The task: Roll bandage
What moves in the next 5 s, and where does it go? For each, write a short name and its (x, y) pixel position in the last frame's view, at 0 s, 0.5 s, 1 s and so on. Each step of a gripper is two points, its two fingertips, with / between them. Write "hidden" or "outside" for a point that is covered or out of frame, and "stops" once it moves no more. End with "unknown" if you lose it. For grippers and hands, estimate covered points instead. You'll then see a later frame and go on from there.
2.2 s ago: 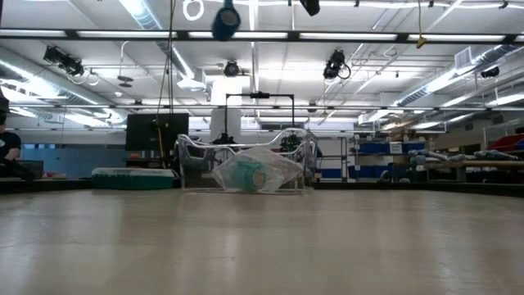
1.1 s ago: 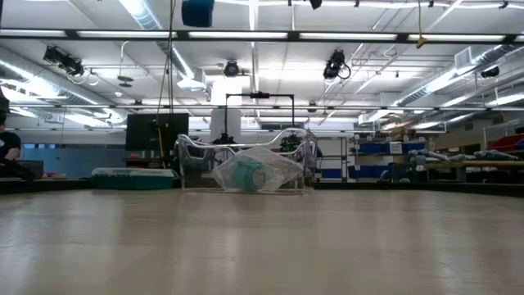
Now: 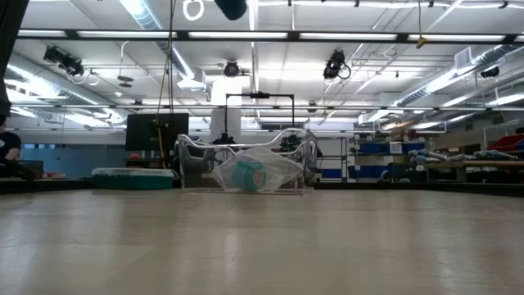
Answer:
blue bandage: (232, 4) (247, 1) (228, 1) (227, 1) hidden (232, 1) hidden hidden hidden hidden (248, 0)

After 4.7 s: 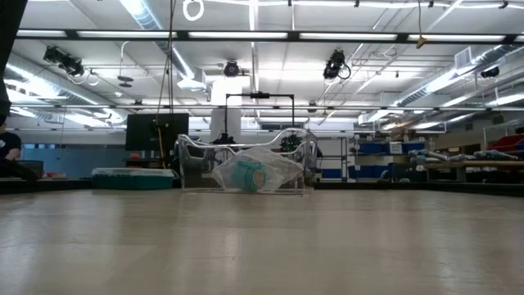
blue bandage: hidden (248, 0) (232, 2) (271, 5) (272, 7) (263, 4) (254, 1) (239, 2) (229, 2) (233, 2) (222, 1)
robot's right gripper: outside outside outside outside outside/(291, 0) outside outside outside outside outside outside

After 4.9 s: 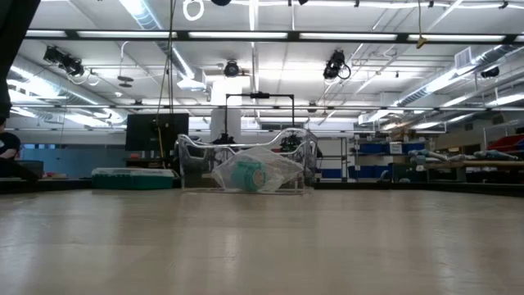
blue bandage: (221, 1) (226, 1) hidden hidden (291, 2) (305, 2) (326, 1) hidden hidden hidden (338, 56)
robot's right gripper: outside outside outside outside outside (306, 1)/(306, 1) outside outside outside outside outside

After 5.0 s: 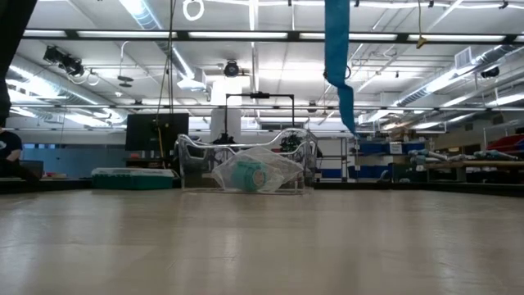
blue bandage: (338, 56) (331, 58) (325, 60) (322, 64) (326, 57) (316, 63) (327, 54) (323, 46) (320, 43) (321, 47) (322, 51)

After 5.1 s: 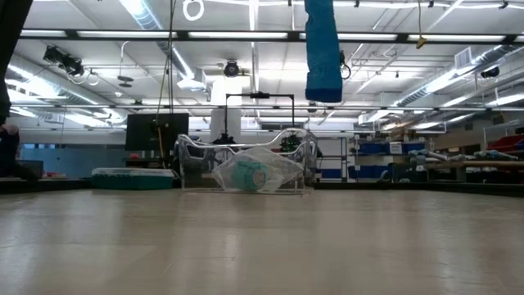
blue bandage: (323, 52) (328, 59) (334, 66) (338, 72) (334, 73) (330, 73) (331, 69) (320, 67) (298, 64) (301, 72) (342, 99)

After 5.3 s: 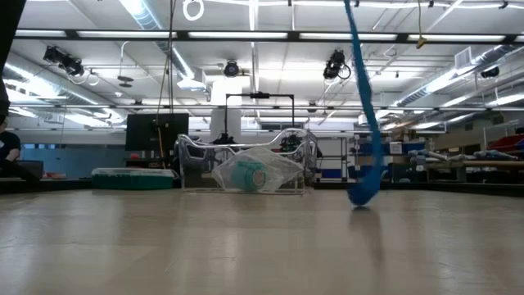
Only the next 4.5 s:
blue bandage: (366, 115) (330, 98) (329, 101) (327, 100) (314, 98) (316, 95) (322, 87) (320, 84) (322, 82) (320, 79)

